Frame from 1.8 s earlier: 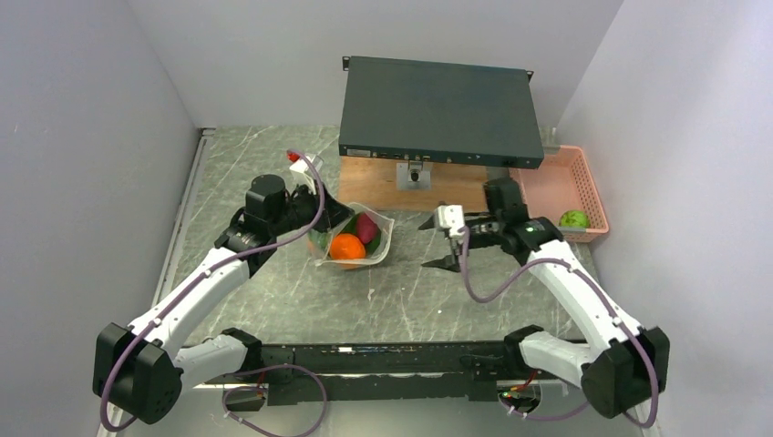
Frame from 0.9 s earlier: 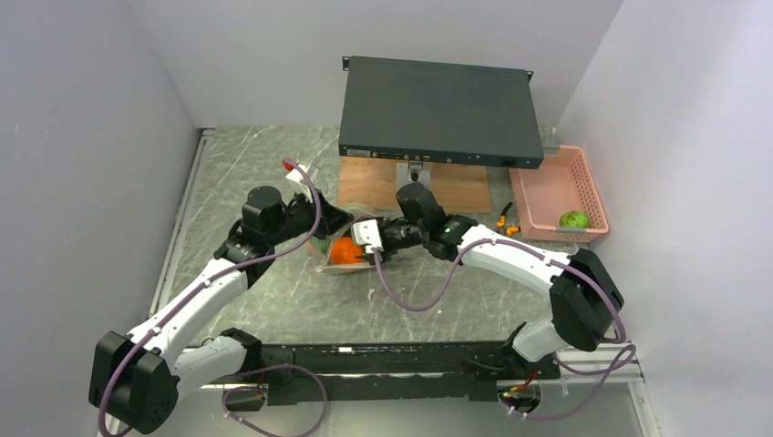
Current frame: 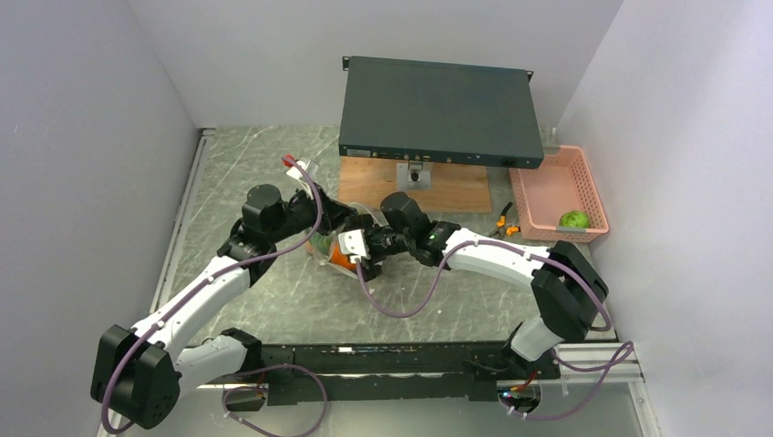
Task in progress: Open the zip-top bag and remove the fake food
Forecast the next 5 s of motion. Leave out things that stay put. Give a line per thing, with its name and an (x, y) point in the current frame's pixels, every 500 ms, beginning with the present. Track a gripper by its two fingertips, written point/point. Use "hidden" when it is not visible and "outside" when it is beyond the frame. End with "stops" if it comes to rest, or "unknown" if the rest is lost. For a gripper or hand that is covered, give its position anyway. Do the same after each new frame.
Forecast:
fake orange: (347, 254) (349, 255) (350, 256) (351, 251) (361, 245) (388, 241) (434, 237) (478, 232) (501, 225) (512, 220) (523, 216)
robot's right gripper: (348, 270)/(340, 235) (351, 273)/(344, 239) (350, 269)/(345, 244) (349, 263)/(345, 236) (358, 260)/(355, 233) (378, 251)/(376, 222) (429, 241)/(436, 218) (471, 233)/(487, 220) (494, 221)/(513, 216) (511, 209)/(531, 213) (522, 205)/(541, 214)

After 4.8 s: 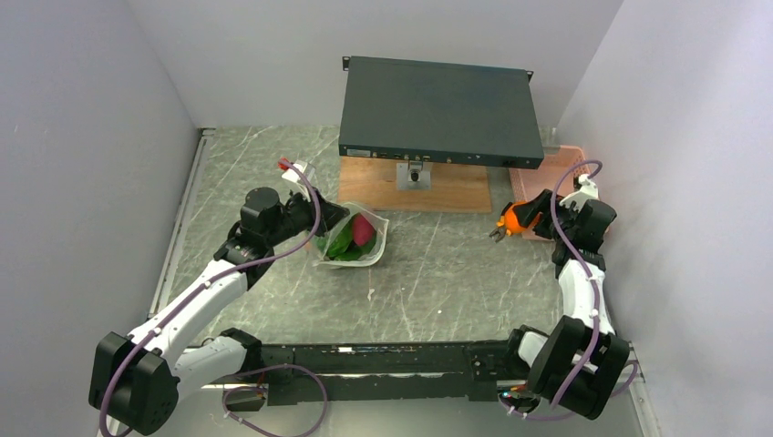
fake orange: (517, 218) (531, 212) (539, 206) (541, 206) (542, 190) (548, 177) (553, 175) stops
robot's left gripper: (347, 210)/(347, 210) (347, 209)/(347, 209) (347, 208)/(347, 208) (347, 208)/(347, 208) (346, 209)/(346, 209) (349, 212)/(349, 212) (352, 215)/(352, 215) (354, 218)/(354, 218) (354, 220)/(354, 220) stops
robot's right gripper: (517, 207)/(536, 214) (532, 199)/(551, 211) (544, 193)/(560, 208) (544, 194)/(560, 210) (540, 191)/(562, 210) (521, 193)/(549, 196) (473, 238)/(487, 214) (425, 269)/(417, 232) (377, 259)/(369, 236) (368, 258)/(361, 239) (367, 260)/(359, 239)

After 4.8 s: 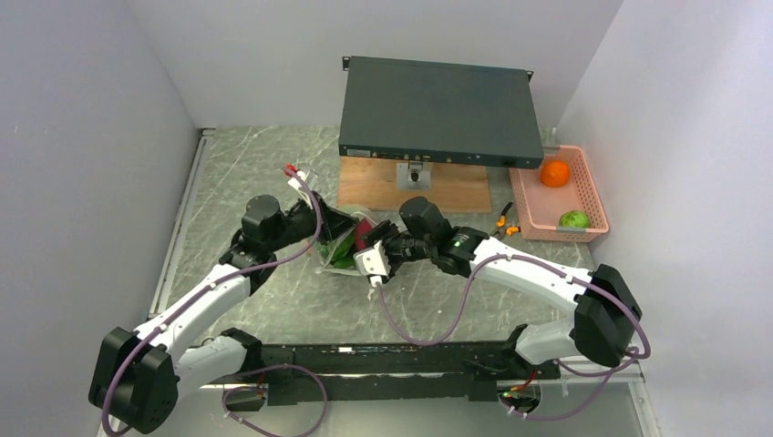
purple fake sweet potato: (364, 235) (365, 235) (366, 236) (366, 237) (364, 239) (361, 241) (363, 239) (372, 231) (389, 222) (416, 222) (451, 223)
robot's right gripper: (366, 259)/(359, 239) (369, 259)/(362, 235) (366, 252)/(361, 228) (364, 246)/(361, 228) (358, 250)/(356, 231) (355, 250)/(354, 232) (360, 248)/(361, 231) (368, 237)/(371, 222) (386, 223)/(389, 208) (416, 220)/(420, 207) (451, 216)/(459, 209)

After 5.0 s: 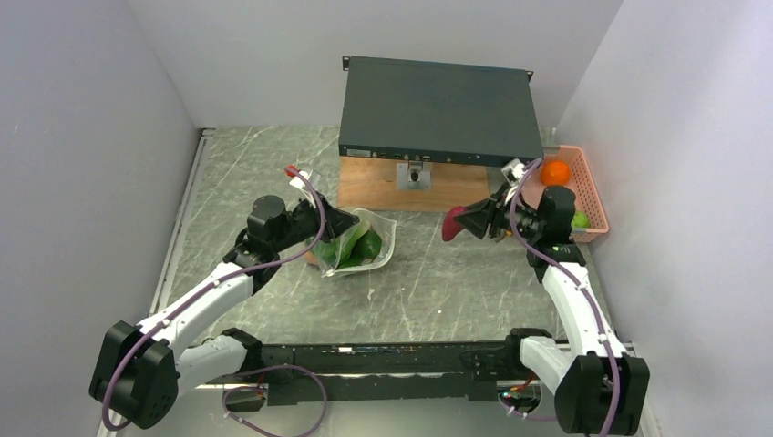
purple fake sweet potato: (454, 223) (472, 223) (482, 221) (496, 218) (510, 212) (525, 203) (535, 198) (544, 196) (548, 199) stops
robot's right gripper: (454, 216)/(462, 209) (475, 213)/(484, 211) (487, 209)/(496, 209) (505, 204)/(515, 210) (524, 197)/(532, 206) (539, 191)/(547, 201) (550, 184)/(558, 195) (559, 183)/(567, 194) (563, 185)/(571, 197) (560, 189)/(569, 200) (547, 191)/(563, 206)

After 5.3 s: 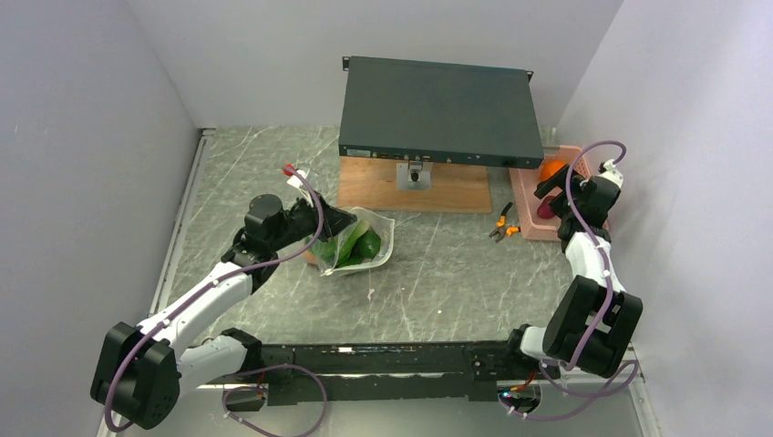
robot's right gripper: (541, 184)/(566, 205) (530, 187)/(559, 201) (497, 211)/(523, 205) (440, 269)/(445, 233) (386, 264)/(381, 241) (360, 253)/(357, 240) (351, 262)/(343, 241) (350, 272)/(336, 246) (350, 268)/(335, 242) (346, 252)/(345, 250) (351, 254)/(350, 253)

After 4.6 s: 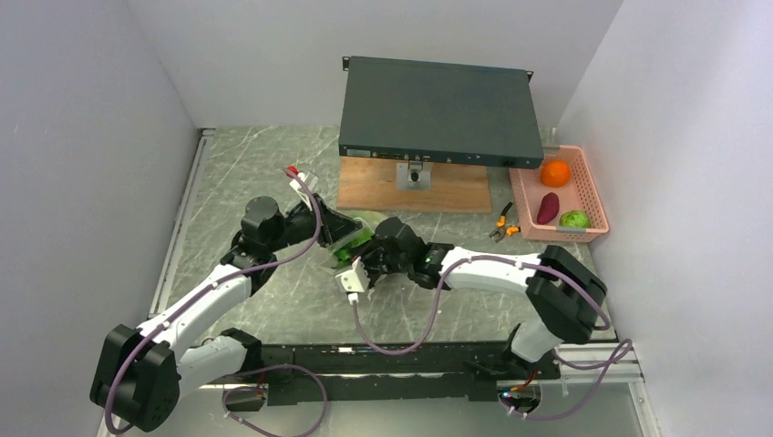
clear zip-top bag: (358, 244) (359, 255) (362, 262) (360, 259) (357, 242) (362, 242) (364, 242) (365, 241) (366, 241) (367, 244) (368, 248)
green fake leafy vegetable: (355, 243) (354, 255) (355, 261) (353, 257) (349, 242) (357, 235) (358, 234) (356, 236) (351, 242) (354, 244) (361, 243)
robot's left gripper: (360, 223)/(360, 223) (355, 221)/(355, 221) (353, 220)/(353, 220) (353, 220)/(353, 220) (352, 220)/(352, 220) (363, 230)/(363, 230) (374, 232)/(374, 232) (377, 231)/(377, 231) (379, 225)/(379, 225) (373, 226)/(373, 226) (350, 218)/(350, 218)
robot's right gripper: (348, 254)/(348, 253) (352, 250)/(351, 249) (358, 252)/(358, 251) (359, 253)/(359, 251) (357, 247)/(355, 235) (376, 260)/(376, 233) (384, 260)/(386, 229) (370, 261)/(369, 224) (355, 251)/(361, 217) (357, 228)/(357, 227) (362, 247)/(361, 246)

